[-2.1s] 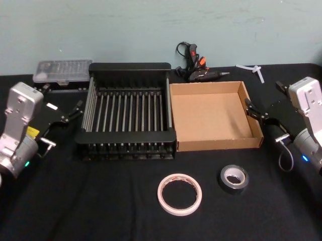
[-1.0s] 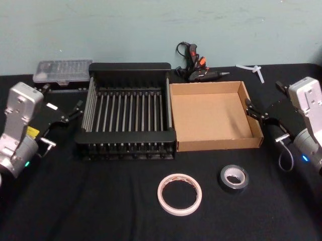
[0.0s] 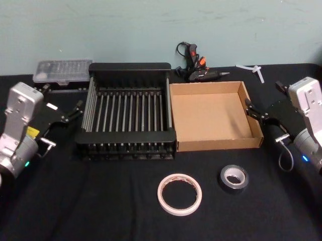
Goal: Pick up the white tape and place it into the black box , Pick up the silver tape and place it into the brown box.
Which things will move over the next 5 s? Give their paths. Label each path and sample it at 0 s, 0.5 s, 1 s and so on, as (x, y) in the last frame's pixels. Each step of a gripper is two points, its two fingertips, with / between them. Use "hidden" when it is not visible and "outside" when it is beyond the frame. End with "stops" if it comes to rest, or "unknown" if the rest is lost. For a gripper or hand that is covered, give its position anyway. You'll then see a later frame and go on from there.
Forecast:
robot's right gripper: (247, 97)/(276, 82) (248, 96)/(277, 82) (245, 104)/(274, 91) (240, 122)/(267, 108) (240, 144)/(267, 130) (240, 163)/(266, 149) (239, 170)/(265, 157) (236, 169)/(262, 156) (232, 170)/(257, 157) (232, 170)/(257, 157) (235, 168)/(253, 158)

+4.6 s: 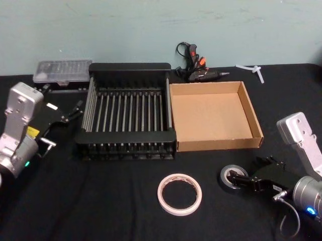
silver tape roll: (234, 179) (236, 177) (238, 176) (238, 172) (240, 154) (241, 127) (236, 108) (228, 110) (225, 115) (225, 118) (225, 121)
robot's right gripper: (232, 170)/(257, 157) (236, 167)/(252, 159) (243, 164)/(247, 162) (243, 162)/(247, 160) (245, 142)/(249, 140) (250, 109)/(254, 107) (242, 91)/(246, 89) (233, 98)/(237, 96) (230, 101)/(234, 100) (227, 102)/(237, 97) (221, 105)/(242, 95)

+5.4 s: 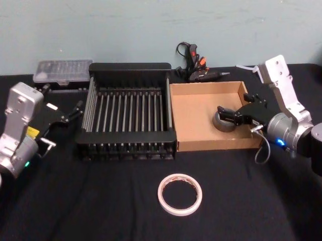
robot's right gripper: (220, 105)/(244, 94) (218, 107)/(243, 95) (213, 124)/(237, 109) (198, 155)/(221, 136) (190, 175)/(211, 155) (184, 185)/(205, 164) (183, 187)/(203, 166) (182, 189)/(202, 168) (182, 189)/(202, 168) (184, 186)/(199, 170) (190, 181)/(195, 175)

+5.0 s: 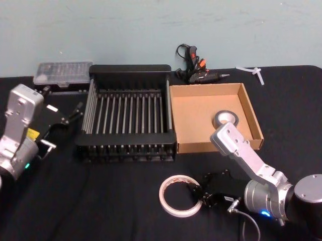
white tape roll: (181, 196) (185, 200) (185, 193) (186, 171) (184, 141) (173, 115) (157, 100) (148, 98) (145, 100) (145, 105) (147, 111)
robot's right gripper: (190, 181)/(195, 175) (192, 179)/(194, 177) (192, 175)/(194, 172) (195, 150)/(198, 147) (193, 121)/(196, 119) (183, 94)/(185, 92) (165, 81)/(167, 78) (156, 81)/(158, 78) (152, 85)/(155, 82) (152, 85)/(155, 83) (147, 89)/(158, 78)

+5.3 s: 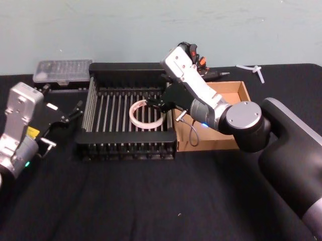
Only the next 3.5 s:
robot's right gripper: (144, 91)/(160, 75) (151, 88)/(173, 68) (183, 82)/(208, 63) (216, 91)/(243, 74) (223, 100)/(249, 84) stops

